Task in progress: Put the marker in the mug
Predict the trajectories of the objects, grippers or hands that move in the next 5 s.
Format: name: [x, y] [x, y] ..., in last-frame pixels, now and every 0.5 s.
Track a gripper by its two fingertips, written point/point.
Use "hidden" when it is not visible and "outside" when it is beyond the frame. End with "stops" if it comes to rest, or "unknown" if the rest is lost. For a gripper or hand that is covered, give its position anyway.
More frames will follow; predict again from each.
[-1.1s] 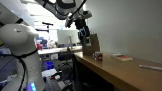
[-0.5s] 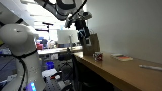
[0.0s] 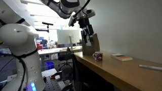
white marker: [152, 67] [152, 67] [152, 67] [152, 67] [152, 67] [152, 67] [152, 67] [152, 67] [152, 67] [149, 65] [138, 60]
gripper: [92, 42]/[86, 43] [104, 42]/[99, 42] [121, 44]/[116, 43] [128, 46]/[123, 44] [127, 52]/[123, 48] [134, 57]/[131, 53] [138, 62]/[135, 57] [142, 67]/[139, 62] [140, 67]/[139, 65] [140, 66]/[139, 65] [129, 60]/[128, 59]

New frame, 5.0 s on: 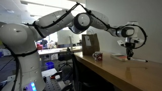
white marker: [138, 60] [124, 54] [111, 52] [99, 51] [93, 49] [92, 47] [94, 48] [95, 49] [96, 50] [96, 52] [97, 53]
gripper: [129, 60]/[128, 59] [117, 54]/[116, 53] [105, 51]/[105, 51] [92, 50]/[92, 49] [85, 47]/[85, 47] [86, 45]/[86, 44] [88, 46]/[88, 46] [90, 46]/[90, 45] [92, 47]/[92, 46] [94, 48]/[94, 47] [98, 46]/[97, 43]

